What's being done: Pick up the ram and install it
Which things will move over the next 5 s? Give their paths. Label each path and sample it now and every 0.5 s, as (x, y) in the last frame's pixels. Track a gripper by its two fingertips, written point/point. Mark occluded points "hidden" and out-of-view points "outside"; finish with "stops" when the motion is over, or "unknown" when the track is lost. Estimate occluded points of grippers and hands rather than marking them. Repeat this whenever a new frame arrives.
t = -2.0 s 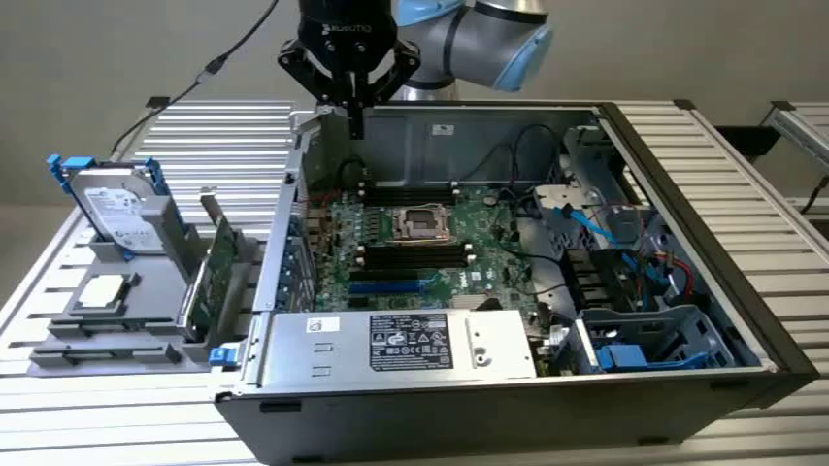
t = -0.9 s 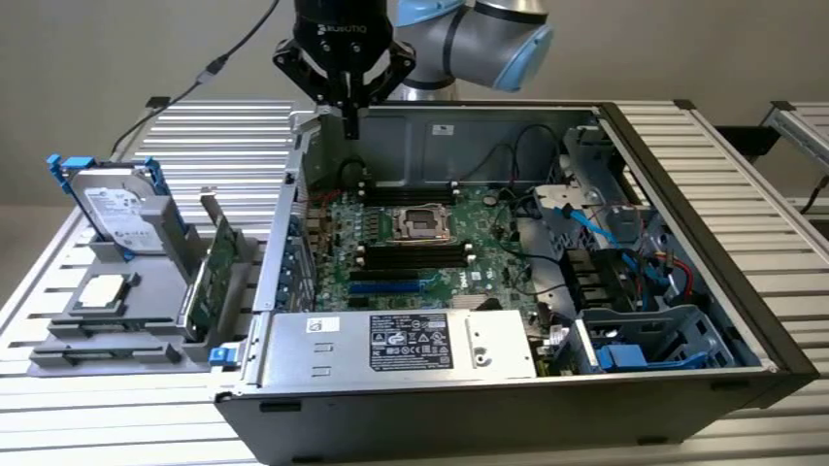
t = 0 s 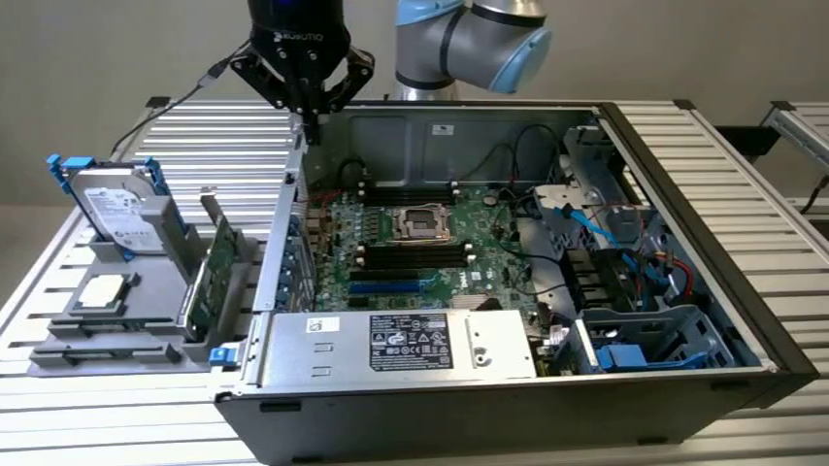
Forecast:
gripper: (316, 139)/(315, 139) (294, 144)/(294, 144) (273, 150)/(272, 150) (251, 155)/(250, 155) (228, 160)/(228, 160) (205, 165)/(205, 165) (182, 171)/(181, 171) (165, 180)/(164, 180) (149, 192)/(148, 192) (132, 204)/(131, 204) (113, 217)/(113, 217)

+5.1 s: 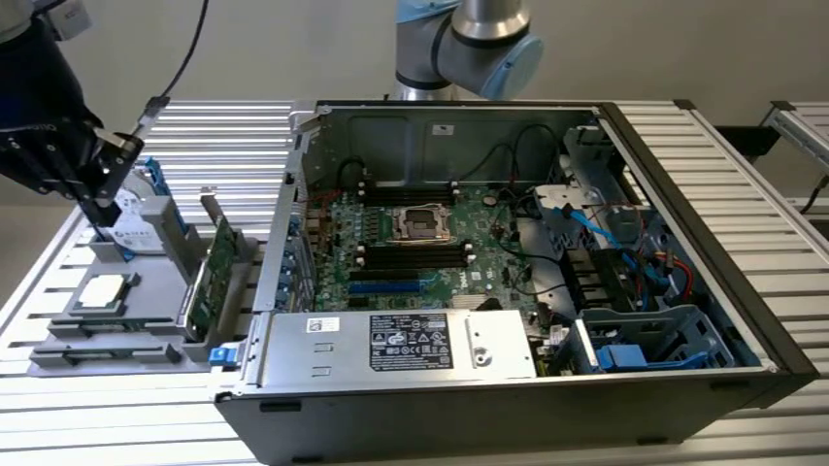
gripper: (110, 220)/(109, 220) (90, 233)/(90, 233) (70, 246)/(70, 246) (56, 252)/(56, 252) (56, 252)/(56, 252) (56, 252)/(56, 252) (56, 252)/(56, 252) (57, 254)/(56, 254) stops

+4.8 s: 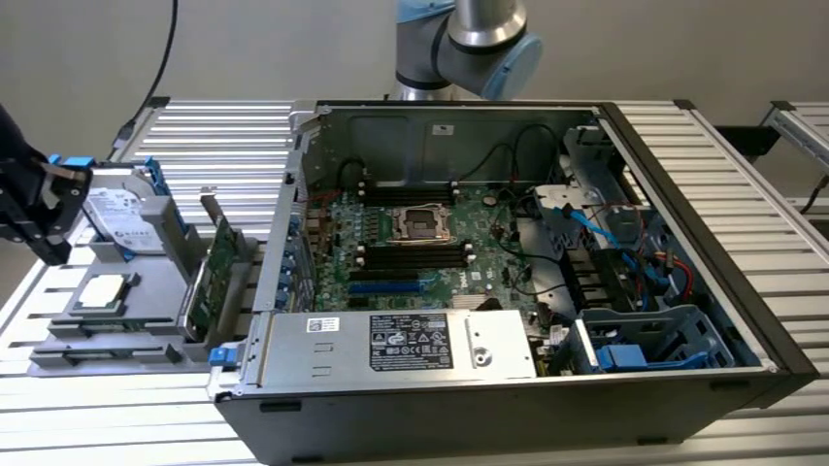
gripper: (59, 259)/(58, 259) (61, 257)/(60, 258) (62, 256)/(61, 256) (61, 258)/(61, 258) (60, 260)/(60, 260) (59, 261)/(58, 262) (56, 265)/(55, 265) (53, 270)/(52, 270) (51, 274)/(51, 274) stops

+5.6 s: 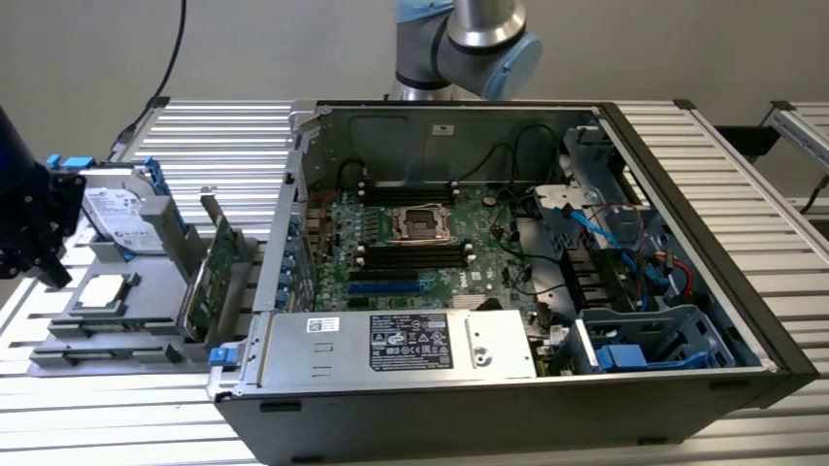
gripper: (57, 284)/(56, 284) (59, 287)/(59, 288) (62, 291)/(62, 291) (66, 294)/(65, 295) (69, 298)/(69, 299) (70, 300)/(70, 301) (73, 297)/(69, 304) (73, 300)/(66, 311) (70, 308)/(63, 319) (74, 314)/(68, 325) (78, 319)/(72, 331)

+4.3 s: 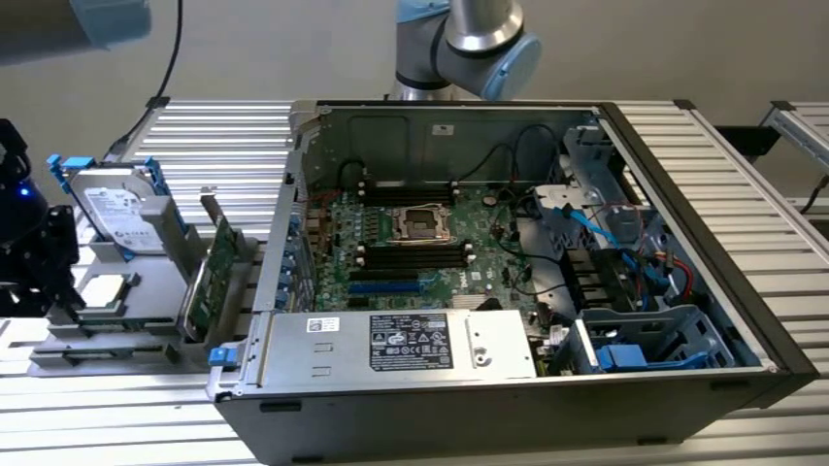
gripper: (72, 311)/(66, 323) (76, 317)/(70, 329) (81, 322)/(75, 335) (87, 324)/(78, 342) (92, 329)/(84, 346) (98, 333)/(90, 351) (102, 339)/(95, 356) (106, 346)/(99, 363) (112, 347)/(105, 365) stops

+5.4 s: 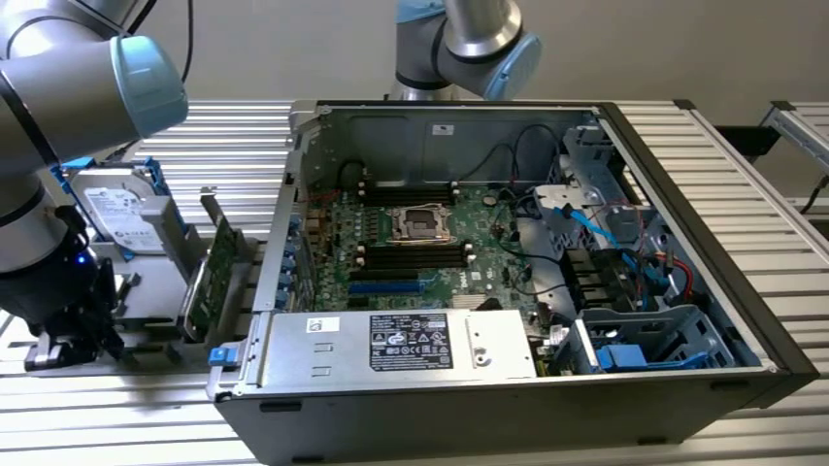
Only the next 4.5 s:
green RAM stick: (104, 355) (104, 355) (104, 355) (104, 355) (104, 355) (99, 350) (91, 342) (84, 330) (78, 318) (74, 305)
gripper: (113, 349)/(107, 364) (111, 354)/(109, 359) (111, 355)/(110, 358) (111, 355)/(110, 358) (111, 355)/(110, 358) (107, 351)/(106, 355) (98, 342)/(97, 345) (89, 330)/(88, 334) (82, 319)/(80, 322) (83, 306)/(81, 309)

